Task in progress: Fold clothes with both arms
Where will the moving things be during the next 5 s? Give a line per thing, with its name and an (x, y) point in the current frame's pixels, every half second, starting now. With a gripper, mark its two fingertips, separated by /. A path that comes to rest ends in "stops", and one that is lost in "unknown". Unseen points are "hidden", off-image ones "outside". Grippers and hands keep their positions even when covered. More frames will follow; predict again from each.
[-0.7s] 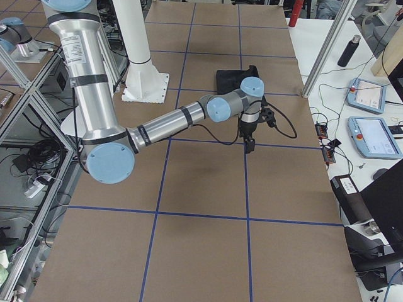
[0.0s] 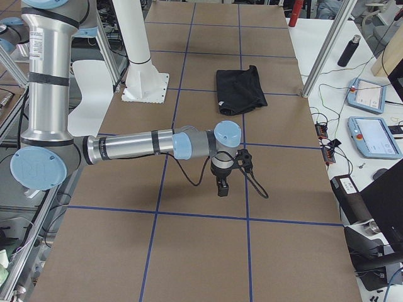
robot's right gripper: (216, 174)/(221, 194) (213, 177)/(217, 196) (213, 178)/(217, 197) (211, 179)/(214, 199) (206, 183)/(208, 204) stops

